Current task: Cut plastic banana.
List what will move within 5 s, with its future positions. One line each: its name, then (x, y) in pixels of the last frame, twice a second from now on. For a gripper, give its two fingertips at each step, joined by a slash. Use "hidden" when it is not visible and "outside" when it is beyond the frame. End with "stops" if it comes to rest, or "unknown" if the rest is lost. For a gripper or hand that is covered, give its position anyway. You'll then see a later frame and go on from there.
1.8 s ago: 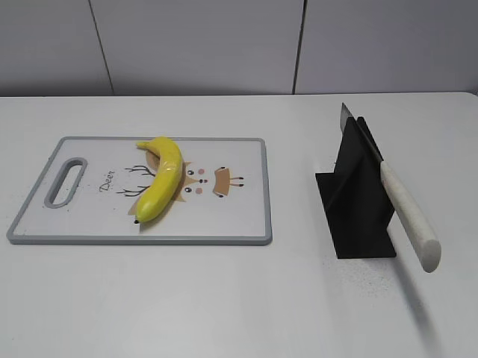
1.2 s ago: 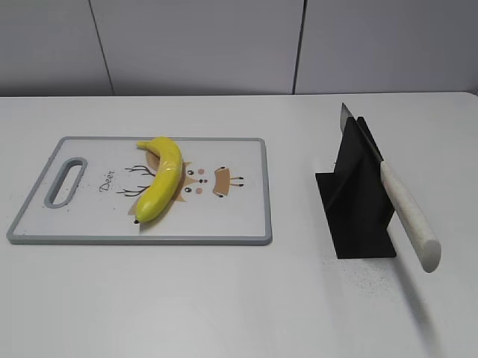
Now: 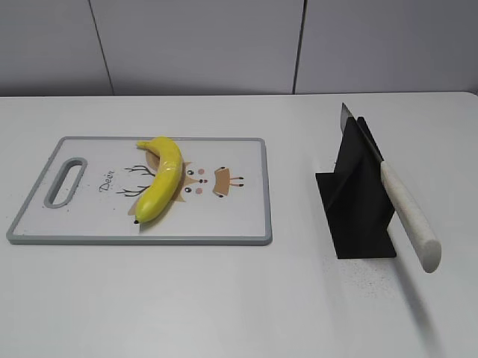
white-handled knife: (385, 181) (385, 181) (385, 181) (385, 181) (385, 181) (385, 181) (385, 181) (385, 181) (387, 176) (395, 159) (406, 126)
robot's right gripper: outside outside outside outside (409, 205)/(454, 195) (389, 219)/(433, 212) (393, 235)/(431, 232) (394, 240)/(411, 239) (394, 240)/(411, 239) (402, 223)/(420, 223) (415, 182)/(434, 181)

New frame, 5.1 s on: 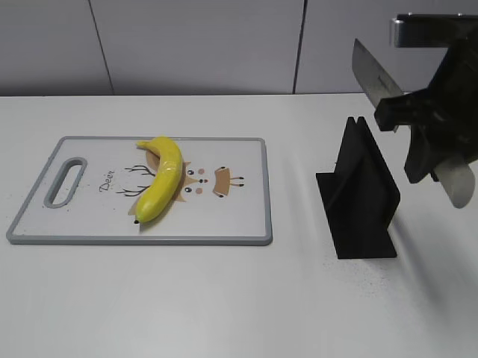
white-handled knife: (408, 118) (385, 66) (346, 44) (299, 41) (252, 70) (206, 98) (196, 98) (187, 98) (184, 101) (187, 105) (191, 129)
robot's left gripper: outside outside outside outside outside/(2, 15) (57, 10)/(60, 53) (82, 57)/(81, 94) (99, 80)/(98, 107) (110, 102)/(110, 103) (115, 109)/(115, 109) (133, 162)/(133, 162)
robot's right gripper: (415, 170)/(434, 170) (408, 112)/(424, 108) (370, 73)/(384, 68) (339, 84)/(349, 77) (297, 98)/(302, 90) (277, 123)/(278, 114) (260, 122)/(260, 113) (256, 119)/(255, 110) (256, 119)/(255, 109) (256, 121)/(255, 112) (254, 169)/(254, 162)

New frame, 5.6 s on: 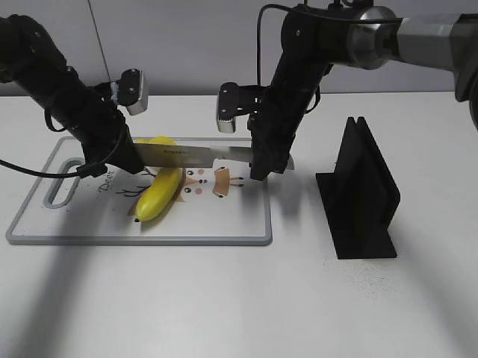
white-handled knife: (196, 157) (194, 149) (193, 143) (204, 105) (220, 57) (261, 26) (309, 43) (355, 91) (382, 128) (397, 143) (410, 126)
robot's left gripper: (140, 170)/(140, 170) (138, 165)/(138, 165) (144, 109)/(142, 139) (132, 57)/(138, 95) (64, 51)/(92, 73) outside/(39, 73) outside outside outside stops
robot's right gripper: (256, 176)/(256, 168) (256, 172)/(256, 164) (256, 154)/(256, 146) (259, 133)/(260, 125) (269, 90)/(274, 82) (292, 54)/(304, 50) (336, 83)/(350, 81) (376, 142)/(393, 140) (404, 175)/(422, 173) (423, 198)/(441, 197) (429, 179)/(447, 179)

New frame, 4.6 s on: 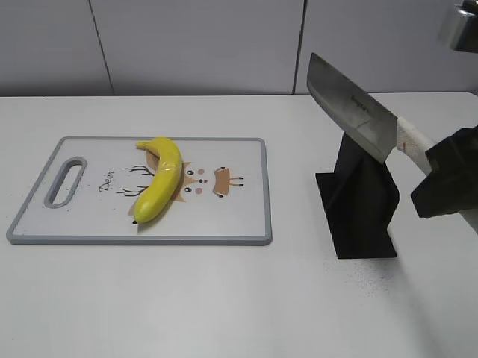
white-handled knife: (399, 145) (411, 124) (411, 117) (403, 133) (397, 144) (387, 151) (382, 157) (379, 164) stops
robot's right gripper: (424, 199)/(441, 197) (431, 174)/(449, 174) (410, 167)/(429, 169) (407, 170)/(425, 172) (397, 187)/(415, 188) (386, 191)/(403, 192) (374, 193)/(410, 193) (371, 188)/(432, 187) (410, 166)/(473, 157) outside outside

